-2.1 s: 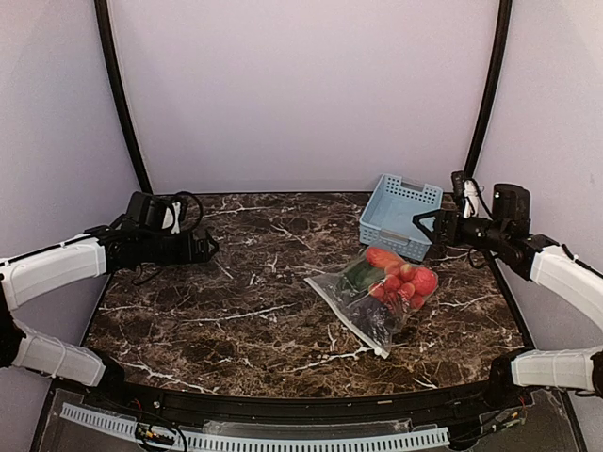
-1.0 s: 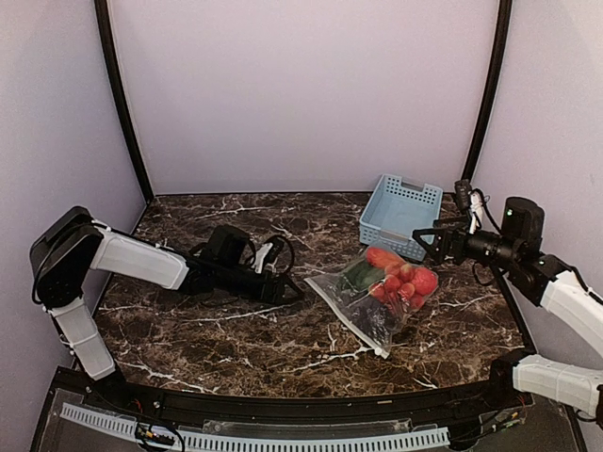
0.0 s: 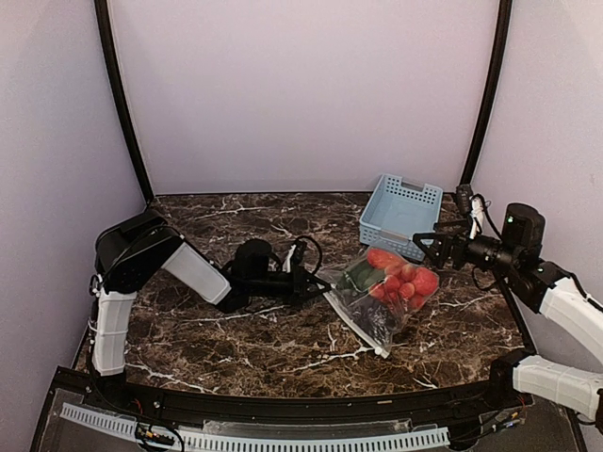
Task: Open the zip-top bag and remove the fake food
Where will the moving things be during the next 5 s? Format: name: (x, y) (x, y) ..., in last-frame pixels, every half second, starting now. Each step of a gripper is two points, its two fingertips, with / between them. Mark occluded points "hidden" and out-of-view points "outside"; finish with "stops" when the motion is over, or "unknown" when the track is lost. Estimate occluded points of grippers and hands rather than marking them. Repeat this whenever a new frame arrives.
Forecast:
clear zip-top bag with white dots: (378, 296) (358, 291) (319, 272) (294, 259) (290, 260) (289, 260) (288, 260) (284, 269) (279, 280) (285, 285) (285, 289)
purple toy eggplant: (374, 317) (352, 313) (321, 289) (309, 269) (304, 267) (303, 266) (303, 266) (298, 275) (293, 286) (296, 290) (296, 293)
bunch of small red toy fruits: (397, 286) (375, 284) (330, 273) (300, 267) (291, 275) (290, 276) (290, 276) (293, 284) (297, 295) (306, 299) (307, 299)
robot's left gripper: (329, 290)/(330, 289) (312, 276)/(312, 276) (277, 242)/(277, 242) (260, 226)/(260, 226) (257, 222)/(257, 222) (258, 222)/(258, 222) (259, 223)/(259, 223) (241, 215)/(249, 198) (246, 197)/(264, 210) (296, 245)/(298, 280) (329, 267)/(326, 292)
robot's right gripper: (414, 238)/(434, 227) (410, 241)/(429, 229) (377, 269)/(395, 244) (345, 300)/(358, 267) (348, 285)/(356, 269) (348, 280)/(353, 272) (344, 276)/(347, 271) (343, 273)/(343, 273) (337, 279)/(337, 278) (336, 285)/(337, 284) (338, 287)/(338, 287)

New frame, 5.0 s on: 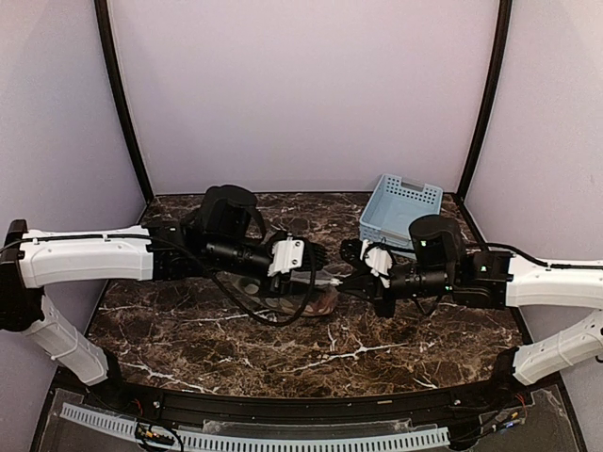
clear zip-top bag with white dots: (285, 289) (285, 289) (286, 289) (287, 289) (291, 290) (298, 292) (304, 290) (304, 289) (302, 290) (298, 292) (296, 293)
purple toy eggplant: (296, 293) (297, 293) (297, 293) (298, 293) (301, 291) (308, 288) (308, 284) (306, 285) (305, 289) (303, 294) (302, 295)
bunch of small red toy fruits: (307, 299) (307, 299) (307, 300) (309, 300) (311, 301) (317, 304) stops
robot's left gripper: (327, 266)/(324, 292) (338, 280)/(336, 294) (342, 277)/(340, 290) (342, 283)/(341, 287) (333, 277)/(332, 281) (305, 266)/(305, 270) (267, 260)/(268, 263) (239, 265)/(240, 268) (232, 270)/(234, 273) (241, 255)/(246, 279) (281, 260)/(284, 279)
robot's right gripper: (338, 287)/(338, 287) (339, 287)/(340, 286) (340, 287)/(340, 287) (341, 288)/(341, 287) (343, 285)/(343, 285) (355, 278)/(355, 278) (366, 266)/(367, 266) (369, 264)/(369, 263) (366, 264)/(367, 263) (361, 270)/(361, 270) (354, 276)/(354, 276)

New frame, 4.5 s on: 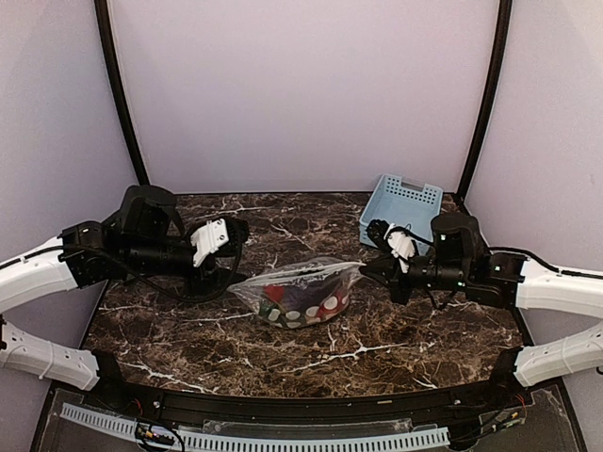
clear zip-top bag with white dots: (298, 292) (296, 293) (295, 294) (290, 292) (279, 286) (269, 279) (268, 281) (281, 290) stops
purple toy eggplant: (303, 294) (302, 295) (300, 296) (296, 294) (287, 286) (278, 279) (286, 283) (311, 290) (319, 287) stops
bunch of small red toy fruits: (322, 303) (321, 304) (320, 305) (314, 303) (298, 294) (283, 286) (269, 282) (277, 282) stops
robot's left gripper: (241, 255)/(246, 279) (281, 260)/(284, 279) (287, 268)/(288, 278) (290, 272)/(290, 273) (251, 235)/(251, 235) (235, 227)/(235, 227) (282, 256)/(282, 256) (311, 260)/(311, 260) (318, 264)/(318, 264) stops
robot's right gripper: (361, 270)/(361, 270) (354, 276)/(354, 276) (355, 274)/(355, 274) (355, 272)/(355, 271) (305, 236)/(305, 236) (275, 226)/(276, 226) (326, 245)/(342, 227) (346, 241)/(370, 232) (339, 264)/(360, 264) (323, 277)/(338, 284) (320, 283)/(334, 296)

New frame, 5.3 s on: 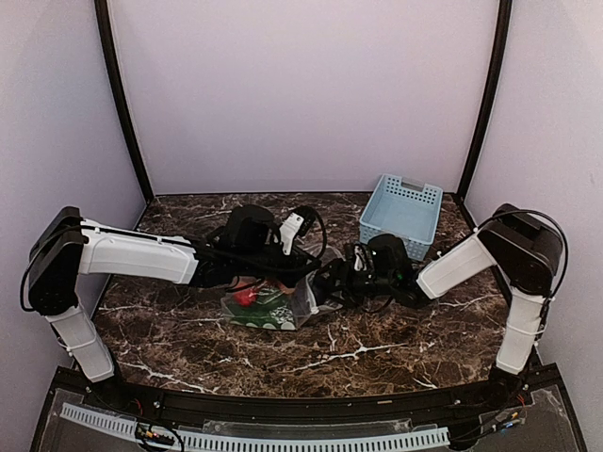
purple toy eggplant: (321, 287) (322, 286) (336, 284) (355, 261) (380, 230) (400, 202) (388, 193) (393, 197) (392, 204) stops
robot's left gripper: (320, 265)/(320, 265) (319, 268)/(319, 268) (316, 266)/(316, 266) (313, 266)/(313, 266) (313, 266)/(313, 266) (313, 266)/(313, 266) (310, 265)/(310, 265) (309, 265)/(309, 265) (309, 263)/(309, 263) stops
robot's right gripper: (310, 278)/(325, 294) (308, 281)/(320, 294) (328, 269)/(341, 278) (370, 226)/(385, 232) (414, 176)/(432, 185) (397, 189)/(414, 197) (386, 179)/(402, 187) (387, 174)/(410, 185) (390, 174)/(411, 182) (354, 220)/(371, 206) (328, 275)/(338, 254)

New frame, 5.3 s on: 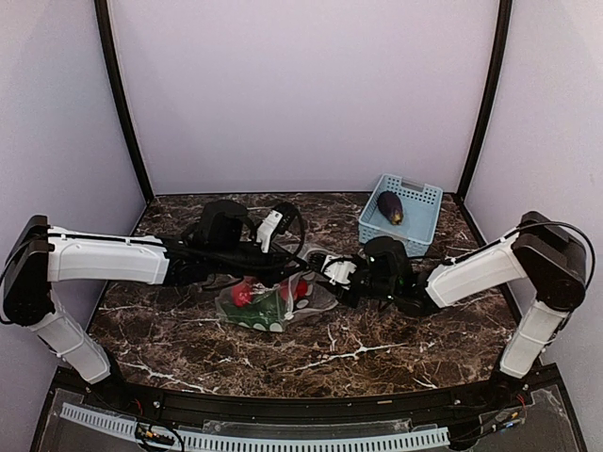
bunch of small red toy fruits: (291, 284) (288, 281) (288, 281) (288, 282) (283, 281) (278, 280) (279, 280) (289, 283) (294, 285) stops
robot's left gripper: (305, 265)/(305, 265) (293, 264)/(293, 264) (293, 267)/(293, 267) (296, 268)/(296, 268) (296, 267)/(296, 267) (295, 268)/(295, 268) (294, 262)/(294, 262) (294, 259)/(294, 259) (291, 267)/(291, 267) stops
robot's right gripper: (318, 282)/(323, 270) (306, 269)/(311, 257) (307, 274)/(310, 263) (319, 284)/(321, 274) (308, 274)/(310, 266) (304, 264)/(304, 260) (307, 264)/(307, 263) (314, 280)/(314, 280) (320, 276)/(321, 273) (323, 284)/(328, 270) (321, 289)/(322, 285)

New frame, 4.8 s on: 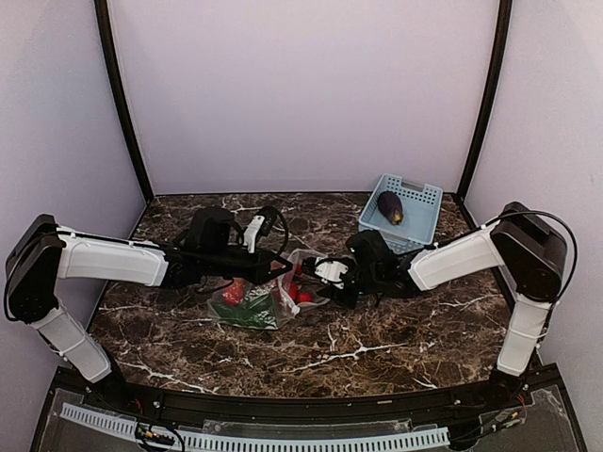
bunch of small red toy fruits: (295, 285) (295, 282) (308, 272) (321, 261) (355, 186) (407, 166) (420, 181) (417, 207) stops
robot's right gripper: (319, 293)/(323, 281) (324, 279)/(324, 278) (344, 288)/(345, 287) (359, 273)/(360, 272) (389, 207)/(390, 206) (428, 185)/(430, 185) (431, 196)/(432, 196) (416, 197)/(435, 195) (367, 199)/(384, 190) (321, 266)/(329, 255) (280, 295)/(284, 284)

